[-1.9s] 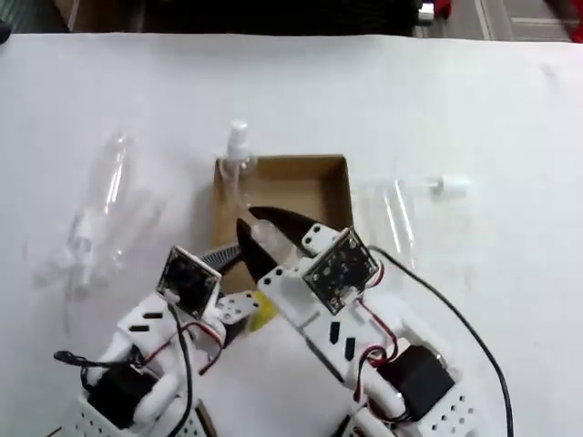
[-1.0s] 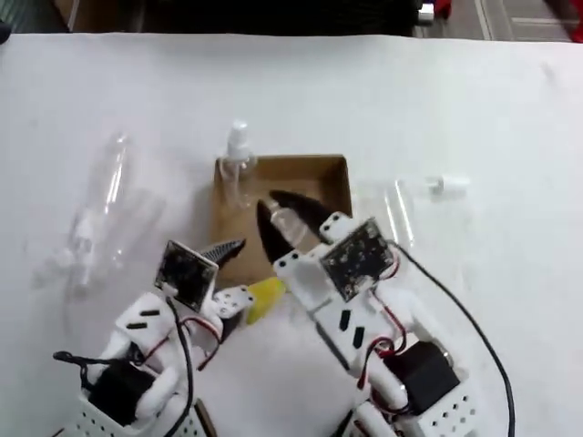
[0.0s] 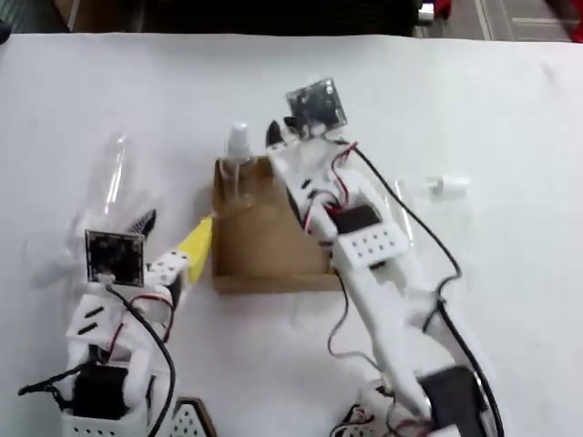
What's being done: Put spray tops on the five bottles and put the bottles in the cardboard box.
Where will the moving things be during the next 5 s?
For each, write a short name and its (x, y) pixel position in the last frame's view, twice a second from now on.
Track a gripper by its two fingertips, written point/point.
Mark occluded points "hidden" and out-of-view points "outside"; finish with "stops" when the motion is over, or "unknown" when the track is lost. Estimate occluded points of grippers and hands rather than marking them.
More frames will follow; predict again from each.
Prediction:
clear plastic bottle: (290, 165) (288, 169) (286, 172) hidden hidden hidden hidden hidden hidden hidden (281, 177)
left gripper: (155, 209)/(211, 216) (154, 206)/(205, 211) (154, 203)/(199, 206) stops
right gripper: (274, 120)/(285, 117) (275, 124)/(286, 122) (276, 128)/(286, 126) (267, 131)/(277, 129) (264, 129)/(273, 127) (264, 129)/(273, 126) (262, 130)/(272, 127) (260, 130)/(270, 127) (259, 129)/(271, 125) (261, 123)/(285, 117) (262, 117)/(300, 108)

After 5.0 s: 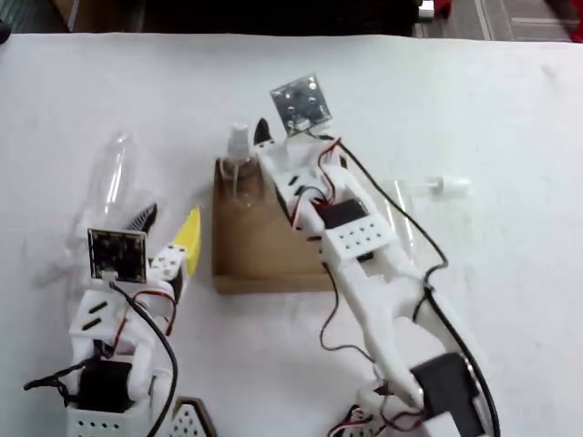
left gripper: (156, 202)/(199, 205) (150, 203)/(192, 204) (147, 202)/(188, 202) (148, 202)/(189, 201) (148, 202)/(189, 201) (150, 202)/(191, 202) (152, 202)/(193, 202) (159, 202)/(199, 203) (169, 202)/(209, 205) stops
right gripper: (262, 117)/(300, 108) (362, 137)/(406, 136) (414, 188)/(454, 190) (406, 204)/(444, 204) (397, 203)/(435, 202) (397, 202)/(425, 200) (396, 201)/(415, 199) (382, 209)/(403, 206) (357, 227)/(379, 221) (350, 240)/(371, 232) (346, 237)/(367, 230)

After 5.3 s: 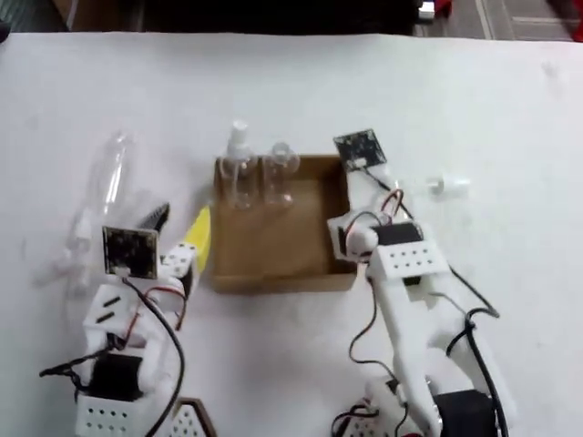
right gripper: (344, 237)/(364, 230) (347, 238)/(360, 233) (351, 240)/(360, 237) (355, 242)/(364, 239) (355, 247)/(364, 244) (353, 248)/(364, 244) (348, 251)/(366, 243) (378, 242)/(404, 237) (431, 226)/(465, 228) (465, 176)/(494, 184) (455, 177)/(477, 194)

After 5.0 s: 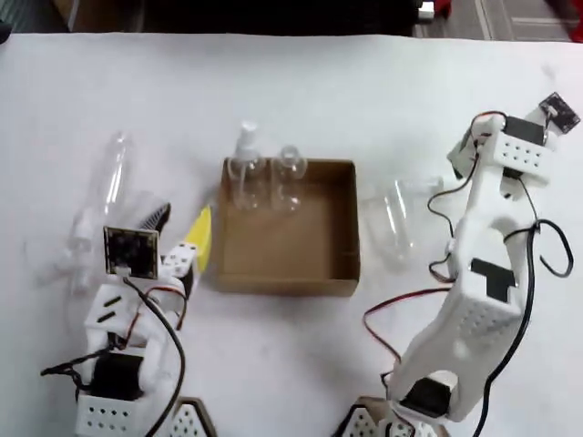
white spray top with tube: (441, 187) (441, 187) (441, 187) (453, 174) (482, 141) (486, 103) (435, 129) (346, 176) (301, 194) (288, 198) (279, 200)
left gripper: (169, 202)/(209, 205) (169, 202)/(209, 205) (169, 202)/(209, 205) (169, 202)/(209, 205) (169, 202)/(209, 205) (169, 202)/(209, 205) (163, 207)/(204, 211) (183, 231)/(224, 242) (211, 245)/(246, 259) (231, 246)/(256, 257) (235, 236)/(255, 249)
right gripper: (455, 177)/(477, 194) (453, 174)/(471, 194) (451, 176)/(464, 193) (462, 164)/(471, 179) (491, 131)/(502, 146) (508, 80)/(520, 90) (447, 83)/(464, 87) (339, 133)/(360, 127) (282, 167)/(305, 154) (268, 180)/(291, 164) (259, 188)/(282, 171)

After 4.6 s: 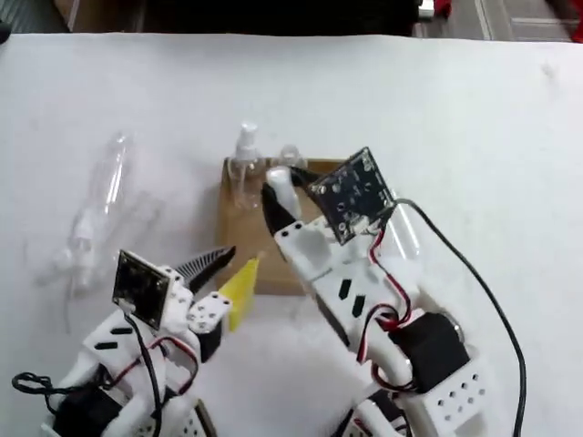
white spray top with tube: (286, 198) (277, 200) (269, 202) (287, 150) (315, 80) (313, 81) (313, 84) (314, 92) (310, 103) (301, 119) (293, 134)
left gripper: (235, 246)/(258, 257) (235, 234)/(255, 246) (236, 222)/(252, 236) (213, 212)/(233, 225) (177, 205)/(203, 213) (154, 198)/(179, 200) stops
right gripper: (265, 183)/(288, 167) (257, 189)/(281, 172) (249, 195)/(274, 177) (269, 140)/(294, 126) (300, 64)/(325, 55) (300, 65)/(324, 60) (300, 68)/(324, 64) (303, 77)/(326, 72) (300, 89)/(322, 85) (291, 104)/(313, 99) (281, 118)/(304, 113)

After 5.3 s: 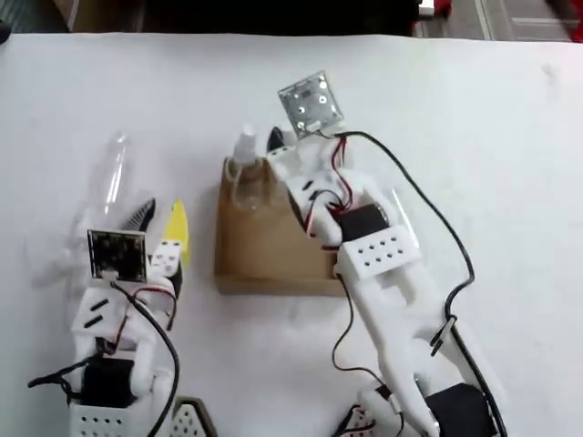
left gripper: (154, 198)/(179, 198) (154, 198)/(179, 198) (156, 199)/(179, 201) (156, 199)/(179, 202) (152, 206)/(170, 209) (148, 212)/(160, 215) (148, 216)/(157, 219) (148, 222)/(157, 223) stops
right gripper: (276, 127)/(299, 122) (297, 114)/(331, 106) (446, 197)/(480, 206) (461, 280)/(492, 278) (435, 273)/(464, 267) (409, 267)/(437, 256) (399, 262)/(423, 252) (399, 259)/(418, 251) (401, 257)/(417, 250) (404, 256)/(419, 250) (406, 255)/(420, 250)

